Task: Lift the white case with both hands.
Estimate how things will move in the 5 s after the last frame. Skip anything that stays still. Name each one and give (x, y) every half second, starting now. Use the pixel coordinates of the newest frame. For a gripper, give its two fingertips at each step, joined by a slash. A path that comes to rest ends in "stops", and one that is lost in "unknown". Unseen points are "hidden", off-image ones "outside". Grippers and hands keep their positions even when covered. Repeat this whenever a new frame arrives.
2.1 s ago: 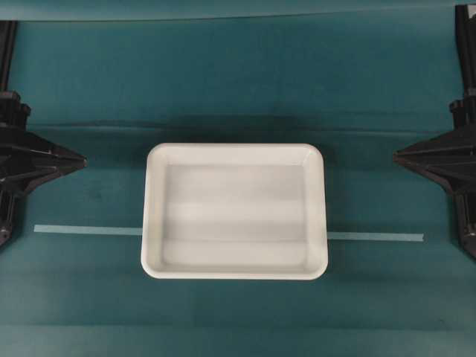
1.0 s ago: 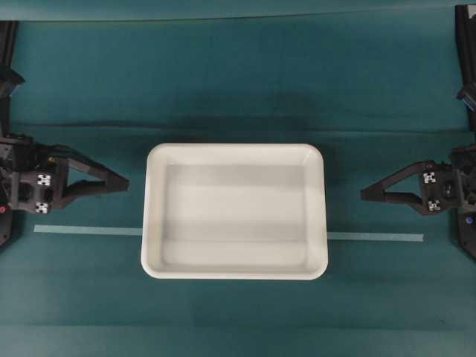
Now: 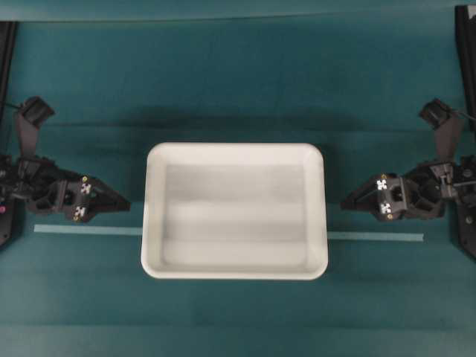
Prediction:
white rectangular case: (235, 211) (235, 211) (235, 211) (235, 211) (236, 211) (236, 210) (236, 205) (236, 197) (243, 188) (259, 178) (267, 165)
robot's left gripper: (123, 200)/(141, 209) (127, 197)/(144, 204) (151, 200)/(169, 207) (155, 200)/(171, 207) (162, 202)/(165, 203) (162, 203)/(165, 204) (165, 198)/(168, 199) (158, 186)/(161, 187) (156, 171)/(158, 171) (162, 172)/(164, 172) (163, 158)/(164, 157)
robot's right gripper: (334, 203)/(355, 203) (323, 200)/(342, 202) (306, 198)/(326, 202) (300, 198)/(320, 203) (312, 206)/(316, 207) (309, 205)/(313, 206) (314, 199)/(318, 201) (320, 193)/(324, 195) (332, 187)/(335, 189) (365, 163)/(367, 167) (375, 157)/(376, 161)

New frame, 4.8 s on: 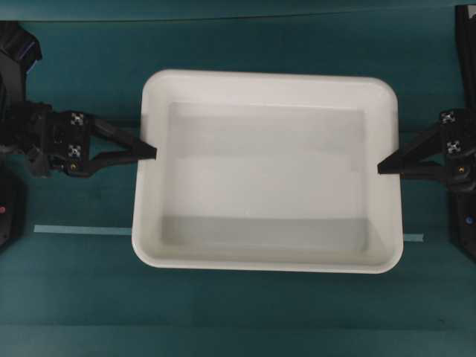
white rectangular case: (269, 170) (265, 157) (262, 160) (260, 163) (255, 182) (245, 193) (241, 202) (242, 208) (237, 211) stops
robot's left gripper: (165, 163)/(166, 162) (152, 149)/(152, 148) (145, 135)/(145, 133) (153, 148)/(154, 147) (155, 175)/(157, 174) (150, 189)/(152, 189) (148, 197)/(150, 197) (150, 201)/(153, 201) (148, 202)/(151, 202) (148, 203)/(151, 203) (151, 203)/(158, 203)
robot's right gripper: (372, 162)/(374, 165) (381, 145)/(382, 149) (396, 132)/(396, 136) (374, 153)/(376, 156) (352, 179)/(355, 180) (333, 188)/(337, 189) (325, 197)/(329, 198) (325, 206)/(330, 207) (318, 211)/(323, 212) (318, 210)/(323, 211) (313, 208)/(331, 210)

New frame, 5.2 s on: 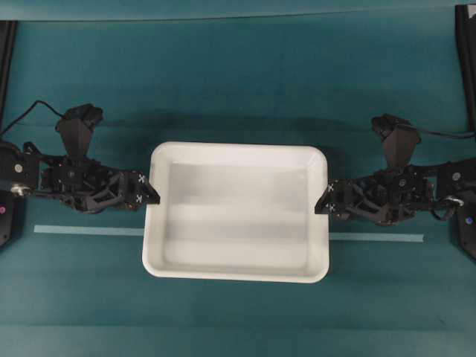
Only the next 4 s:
robot's left gripper: (137, 204)/(163, 204) (134, 199)/(165, 200) (138, 176)/(156, 182) (128, 148)/(131, 174) (101, 118)/(94, 171) (90, 114)/(82, 168) stops
robot's right gripper: (308, 207)/(339, 211) (308, 202)/(338, 207) (327, 179)/(349, 176) (354, 165)/(363, 134) (391, 157)/(394, 102) (399, 155)/(401, 99) stops

